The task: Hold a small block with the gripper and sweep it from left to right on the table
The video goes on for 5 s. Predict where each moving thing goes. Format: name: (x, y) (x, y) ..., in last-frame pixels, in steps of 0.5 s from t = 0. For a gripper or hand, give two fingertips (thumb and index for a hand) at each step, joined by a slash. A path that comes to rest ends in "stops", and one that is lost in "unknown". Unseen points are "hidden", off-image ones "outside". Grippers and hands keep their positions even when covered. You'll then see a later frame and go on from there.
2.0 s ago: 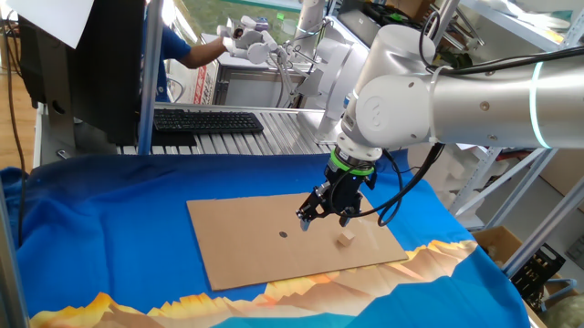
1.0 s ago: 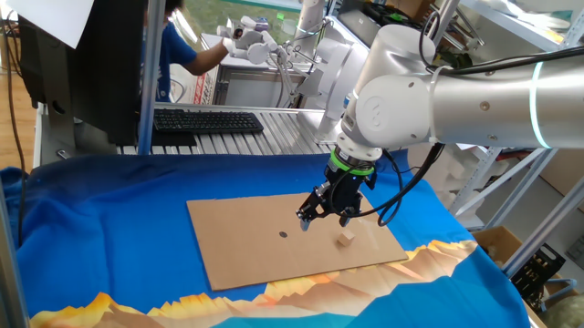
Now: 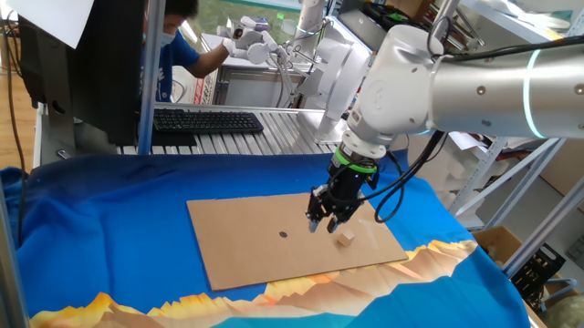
white-gloved human hand: (239, 46)/(237, 35) (239, 46)/(237, 35) (239, 46)/(237, 35) (239, 46)/(237, 36) (240, 47)/(238, 37) (241, 47)/(239, 37) (244, 46)/(242, 36) (249, 46)/(248, 36) (253, 49)/(253, 38) (257, 56)/(258, 46) (257, 56)/(257, 46)
gripper: (308, 236)/(326, 236) (316, 236)/(316, 236) (317, 237)/(317, 237) (316, 237)/(316, 237) (315, 236)/(315, 236) (315, 230)/(315, 230) (320, 221)/(320, 221) (328, 214)/(328, 214) (334, 217)/(334, 217) (337, 225)/(337, 225) (338, 225)/(338, 225)

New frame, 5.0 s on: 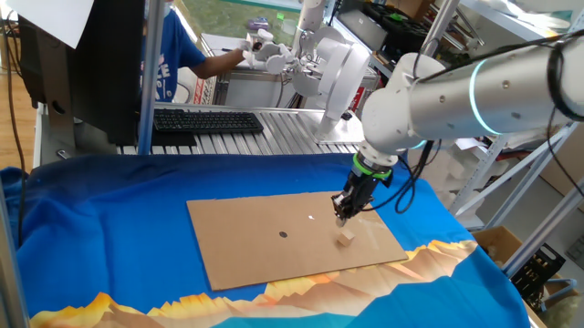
white-gloved human hand: (257, 56)/(257, 46) (248, 51)/(248, 41) (235, 47)/(235, 37) (219, 42)/(219, 31) (210, 39)/(210, 29) (210, 40)/(210, 30) (210, 41)/(211, 31) (214, 41)/(214, 30) (218, 39)/(219, 28) (223, 41)/(224, 30) (223, 44)/(223, 34)
gripper: (337, 225)/(337, 225) (337, 224)/(337, 224) (337, 225)/(337, 225) (337, 225)/(337, 225) (338, 226)/(338, 226) (337, 233)/(340, 232) (336, 231)/(341, 229) (338, 223)/(344, 221) (344, 216)/(349, 214) (348, 215)/(353, 213) (345, 220)/(350, 217)

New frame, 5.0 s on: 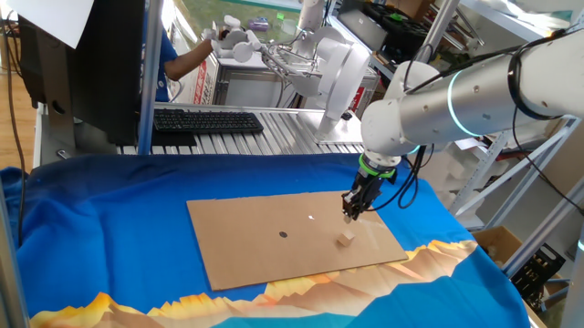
white-gloved human hand: (223, 44)/(223, 34) (223, 45)/(223, 35) (224, 35)/(224, 24) (228, 26)/(229, 15) (233, 20)/(235, 10) (232, 21)/(234, 11) (232, 22)/(233, 12) stops

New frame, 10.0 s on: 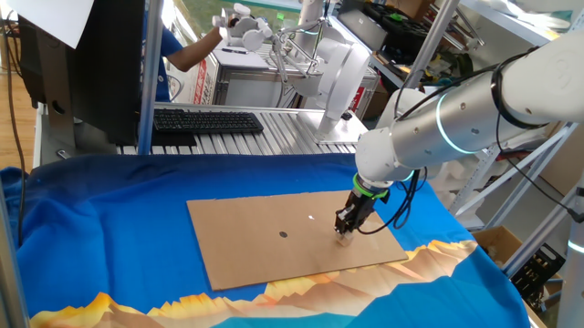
gripper: (337, 232)/(344, 229) (336, 233)/(343, 230) (334, 233)/(341, 230) (334, 234)/(341, 230) (334, 233)/(340, 230) (334, 233)/(340, 230) (334, 234)/(340, 231) (330, 235)/(337, 233) (328, 237)/(335, 234) stops

